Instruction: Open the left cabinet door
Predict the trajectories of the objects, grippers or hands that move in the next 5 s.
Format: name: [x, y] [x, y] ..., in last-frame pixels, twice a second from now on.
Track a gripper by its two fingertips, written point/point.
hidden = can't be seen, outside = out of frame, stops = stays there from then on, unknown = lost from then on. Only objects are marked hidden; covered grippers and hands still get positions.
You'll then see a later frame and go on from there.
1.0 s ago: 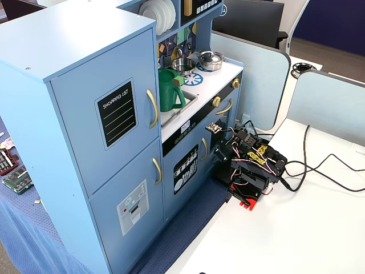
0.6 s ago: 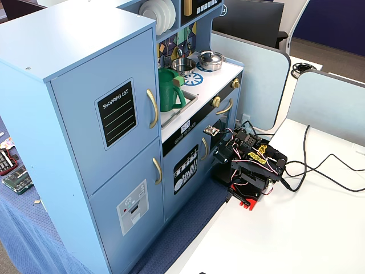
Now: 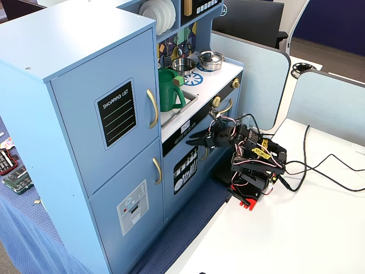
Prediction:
blue cabinet door with shopping list: [115, 112] [115, 112] [115, 112] [118, 115] [122, 117] [125, 119] [125, 119] [125, 119] [127, 121] [131, 128] [133, 133]
black robot gripper: [186, 143]/[189, 137] [181, 126]/[184, 115] [172, 119]/[172, 106] [171, 127]/[169, 113] [169, 136]/[166, 119] [168, 144]/[163, 126] [178, 136]/[176, 120] [180, 120]/[181, 106] [167, 125]/[166, 110] [173, 142]/[169, 125] [182, 152]/[177, 138]

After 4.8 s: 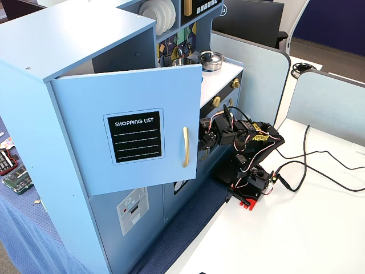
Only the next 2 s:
black robot gripper: [180, 154]/[174, 137] [185, 149]/[182, 139] [197, 153]/[196, 148] [212, 163]/[210, 159] [213, 164]/[210, 160]

